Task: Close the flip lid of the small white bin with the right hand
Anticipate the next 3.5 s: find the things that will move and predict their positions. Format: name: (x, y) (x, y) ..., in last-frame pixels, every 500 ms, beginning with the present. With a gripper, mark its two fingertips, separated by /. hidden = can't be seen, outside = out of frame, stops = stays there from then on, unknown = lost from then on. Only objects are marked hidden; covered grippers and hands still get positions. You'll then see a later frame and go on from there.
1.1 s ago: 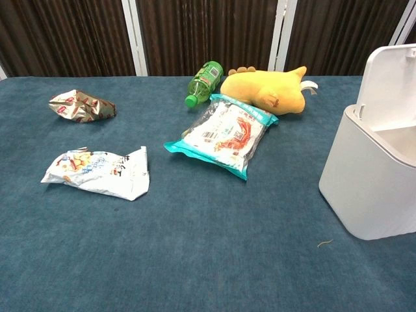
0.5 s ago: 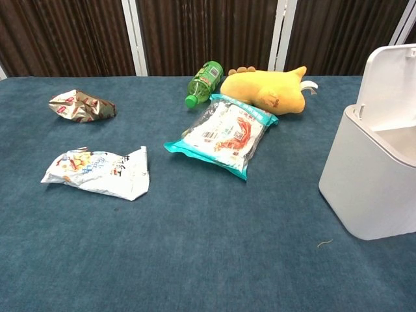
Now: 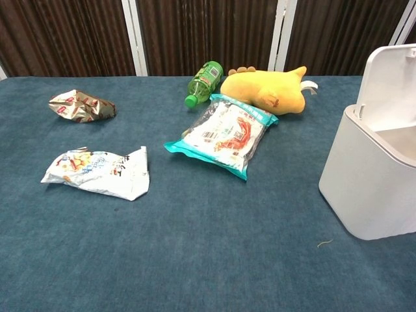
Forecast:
small white flip-lid bin: (377, 153) (377, 153) (375, 159) (376, 169) (375, 170) stops
right black gripper: outside (384, 47)/(403, 47) (392, 51)/(404, 55) outside outside outside outside outside

